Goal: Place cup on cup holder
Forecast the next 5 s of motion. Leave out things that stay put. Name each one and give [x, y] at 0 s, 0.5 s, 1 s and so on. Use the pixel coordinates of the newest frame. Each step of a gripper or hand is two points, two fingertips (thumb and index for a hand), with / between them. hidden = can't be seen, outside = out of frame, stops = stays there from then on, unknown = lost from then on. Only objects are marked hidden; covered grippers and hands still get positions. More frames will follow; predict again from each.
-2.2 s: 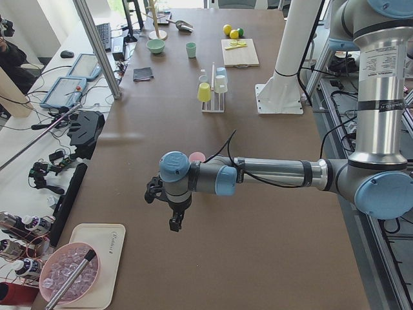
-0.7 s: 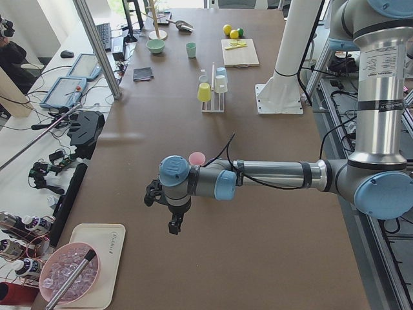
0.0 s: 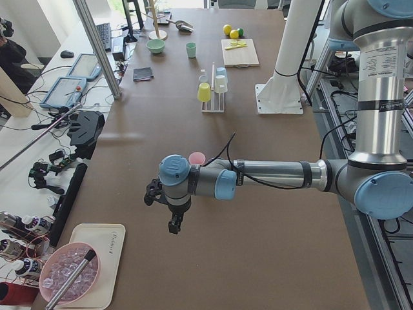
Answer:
person's hand: outside [10, 63]/[11, 70] outside outside outside outside outside outside outside outside [3, 60]/[5, 65]
robot's left gripper: [178, 229]/[186, 207] [177, 229]/[185, 207] [173, 225]/[181, 204] [162, 212]/[170, 191] [155, 187]/[163, 168] [153, 163]/[161, 146] [156, 158]/[168, 142] [164, 157]/[174, 142] [167, 161]/[174, 146] [175, 159]/[181, 145] [178, 161]/[184, 147]
robot's right gripper: [213, 7]/[216, 4] [207, 8]/[210, 4] [200, 18]/[200, 13] [194, 26]/[192, 19] [194, 34]/[189, 27] [192, 39]/[184, 33] [193, 44]/[183, 39] [196, 50]/[184, 47] [196, 53]/[184, 52] stops

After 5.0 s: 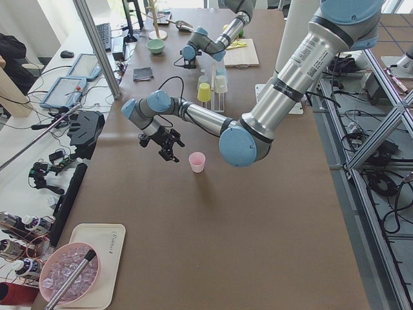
pink cup: [197, 162] [197, 162] [197, 162] [197, 162] [197, 162] [197, 162] [197, 162] [197, 162] [197, 161] [199, 158] [200, 153]
robot's left gripper: [178, 162]/[184, 147] [183, 164]/[187, 150] [189, 166]/[192, 152] [190, 169]/[195, 155] [192, 172]/[197, 158] [193, 173]/[198, 158] [194, 173]/[199, 159] [195, 173]/[200, 159] [196, 173]/[201, 159] [199, 169]/[203, 159] [199, 163]/[203, 153]
robot's right gripper: [198, 54]/[186, 54] [198, 53]/[187, 53] [198, 52]/[187, 52] [197, 51]/[186, 51] [197, 49]/[185, 48] [198, 48]/[187, 48] [196, 47]/[187, 47] [193, 44]/[185, 43] [194, 40]/[186, 39] stops

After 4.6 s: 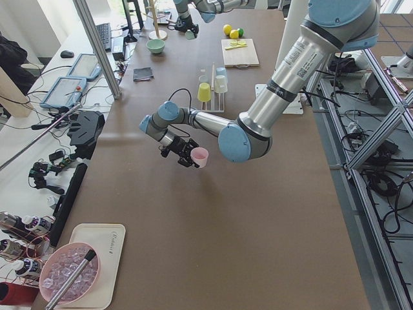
pink cup: [199, 157] [200, 151] [201, 145] [199, 139] [189, 130] [175, 115] [173, 100] [183, 90] [196, 85] [207, 80] [216, 74]
green cup: [190, 34] [190, 36] [189, 38] [189, 40] [188, 41] [186, 41] [188, 42] [194, 47] [200, 56] [201, 60] [201, 62]
robot's left gripper: [199, 167]/[203, 157] [197, 162]/[202, 152] [197, 157]/[203, 148] [197, 149]/[203, 139] [182, 141]/[191, 133] [163, 121]/[173, 115] [157, 98]/[168, 92] [171, 90]/[182, 83] [184, 81]/[195, 75] [193, 69]/[204, 63] [203, 60]/[214, 53]
robot's right gripper: [196, 38]/[188, 37] [198, 39]/[189, 39] [196, 42]/[187, 42] [194, 44]/[185, 43] [193, 44]/[183, 43] [191, 45]/[181, 43] [190, 45]/[180, 43] [198, 53]/[187, 52] [204, 59]/[194, 59] [207, 63]/[196, 62] [207, 66]/[196, 65]

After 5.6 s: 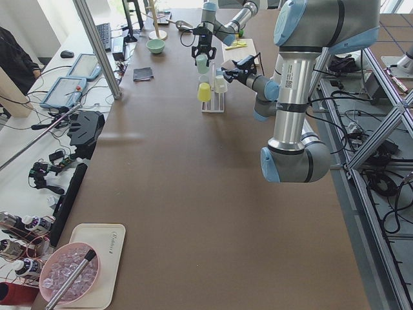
pink cup: [227, 68] [226, 70] [224, 72] [222, 73] [221, 73] [219, 73] [220, 77] [220, 83] [221, 90] hidden hidden
green cup: [202, 64] [202, 64] [201, 64] [202, 68] [203, 71] stops
robot's left gripper: [221, 68]/[230, 62] [222, 75]/[231, 69] [219, 74]/[227, 68] [217, 72]/[225, 66] [214, 73]/[221, 67] [213, 76]/[221, 70] [213, 78]/[221, 72] [213, 79]/[221, 74] [212, 80]/[223, 74] [209, 73]/[220, 66] [200, 60]/[213, 55]
robot's right gripper: [207, 66]/[196, 66] [206, 67]/[195, 66] [206, 67]/[195, 66] [205, 67]/[195, 66] [207, 66]/[194, 64] [207, 65]/[194, 64] [207, 65]/[194, 64] [205, 62]/[192, 60] [205, 49]/[192, 48] [197, 31]/[187, 29] [190, 18]/[184, 14]

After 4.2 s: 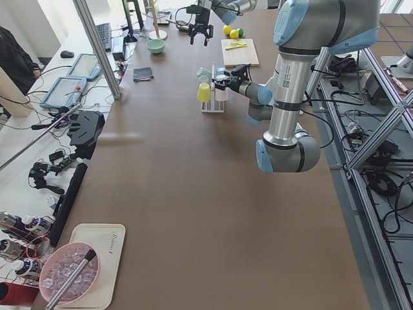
robot's left gripper: [212, 79]/[223, 72] [205, 65]/[217, 58] [192, 63]/[205, 58] [171, 83]/[184, 76] [168, 103]/[181, 95] [176, 122]/[188, 113] [176, 140]/[186, 130] [174, 165]/[182, 152] [179, 192]/[183, 175] [179, 206]/[182, 186] [182, 218]/[185, 196]
robot's right gripper: [203, 42]/[191, 40] [194, 24]/[185, 22] [190, 12]/[185, 7] [201, 2]/outside [220, 6]/[220, 1] [218, 8]/[219, 3] [206, 11]/[207, 6] stops

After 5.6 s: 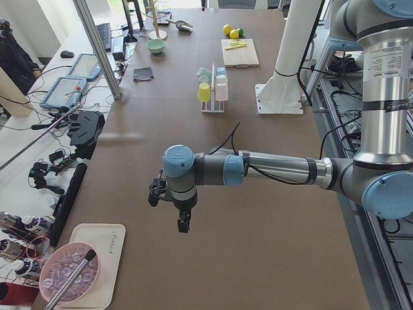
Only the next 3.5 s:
robot's left gripper: [186, 229]/[190, 206] [190, 233]/[195, 210] [184, 233]/[190, 210] [183, 237]/[189, 214] stops

